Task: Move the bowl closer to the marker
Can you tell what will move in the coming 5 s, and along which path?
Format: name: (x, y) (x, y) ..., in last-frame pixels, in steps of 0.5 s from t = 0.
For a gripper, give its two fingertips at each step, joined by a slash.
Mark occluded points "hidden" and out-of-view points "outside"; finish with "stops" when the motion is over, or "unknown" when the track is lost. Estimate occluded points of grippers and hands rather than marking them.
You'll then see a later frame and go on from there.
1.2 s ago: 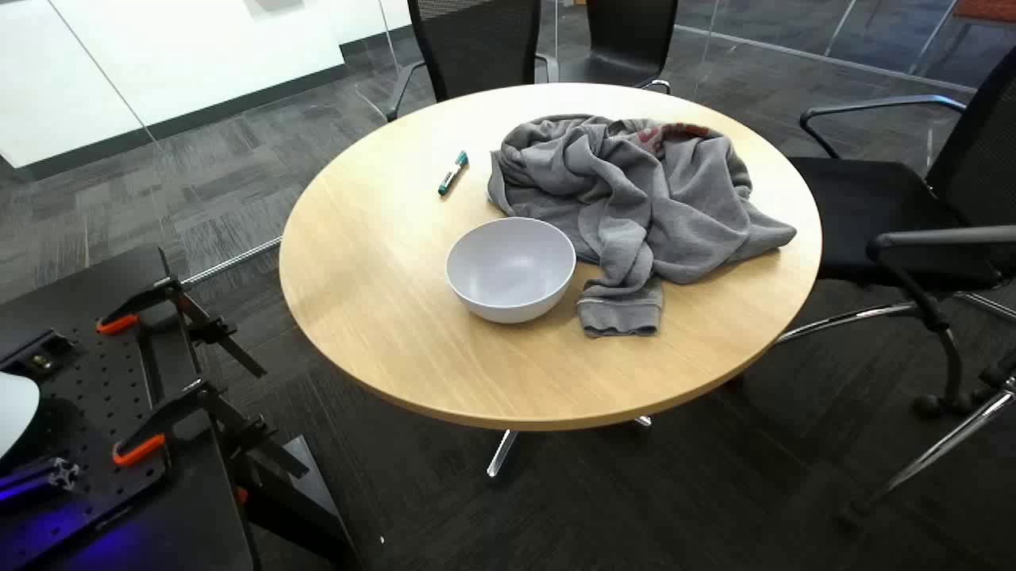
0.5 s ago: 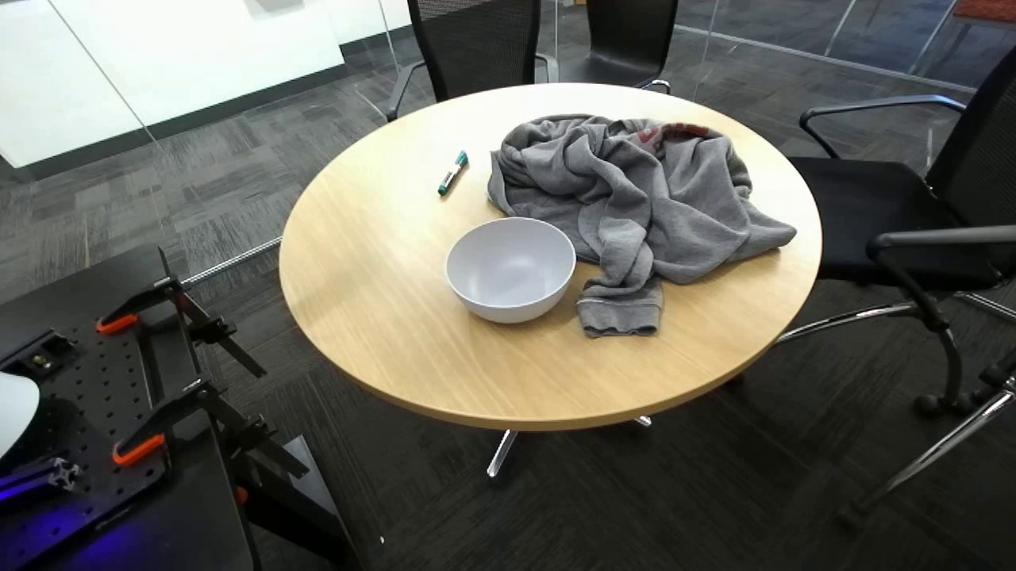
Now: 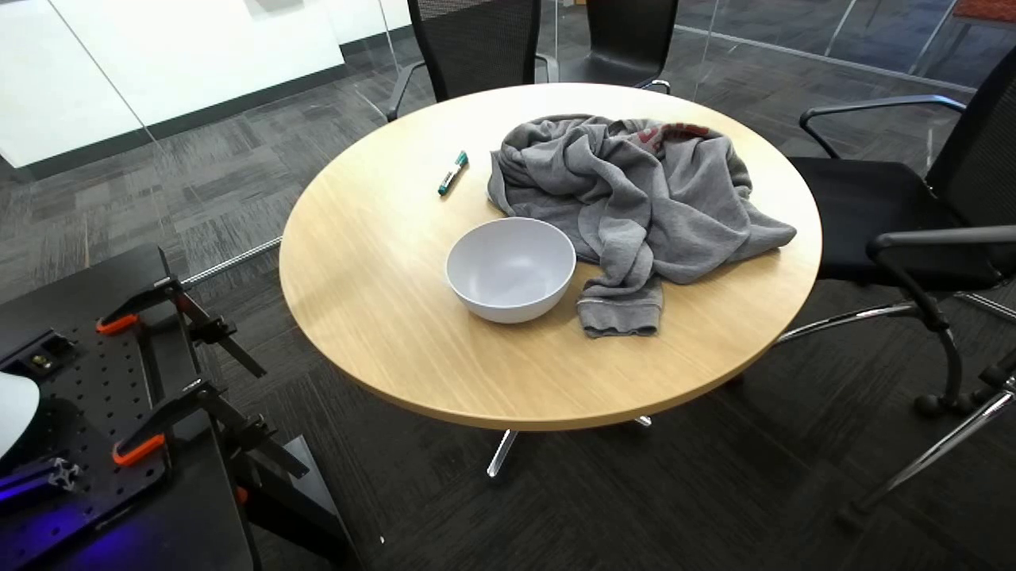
gripper: outside (305, 33)/(264, 20) (388, 128)/(337, 111) (424, 188)/(375, 167) (438, 203)/(391, 181) (441, 208)/(394, 186) (466, 226)/(420, 204) (487, 244)/(442, 221) (502, 256)/(461, 234) (499, 258)/(482, 249) (501, 248)/(496, 245)

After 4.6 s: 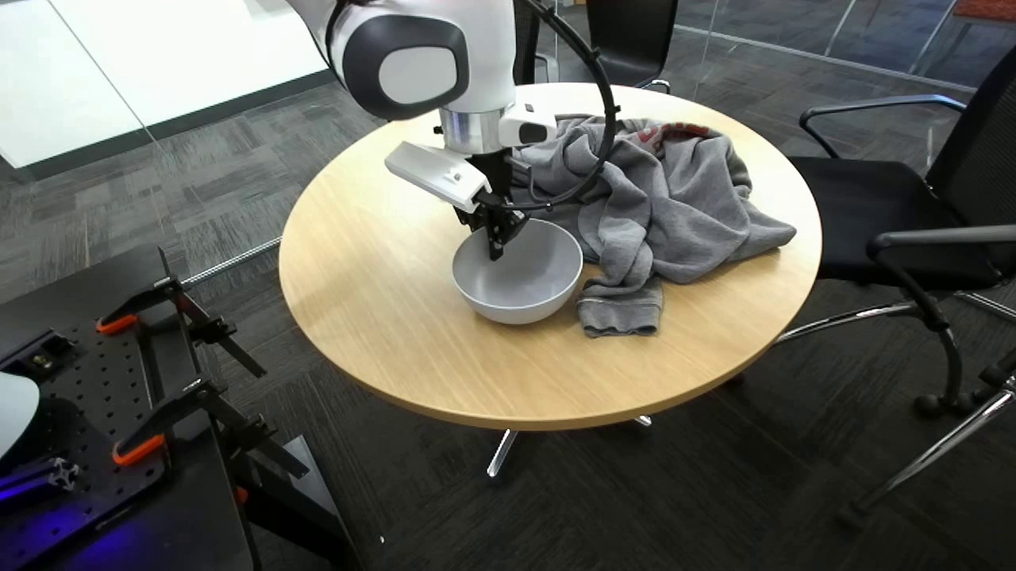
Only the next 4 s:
light grey bowl: (518, 271) (532, 258) (509, 253) (471, 241) (441, 231) (418, 223) stops
gripper: (497, 257)/(486, 251) (501, 246)/(496, 243) (476, 230)/(472, 228) (433, 217)/(429, 216) (406, 214)/(402, 212) (383, 207)/(379, 206) (384, 198)/(375, 196) (398, 168)/(368, 164) (379, 137)/(343, 134)

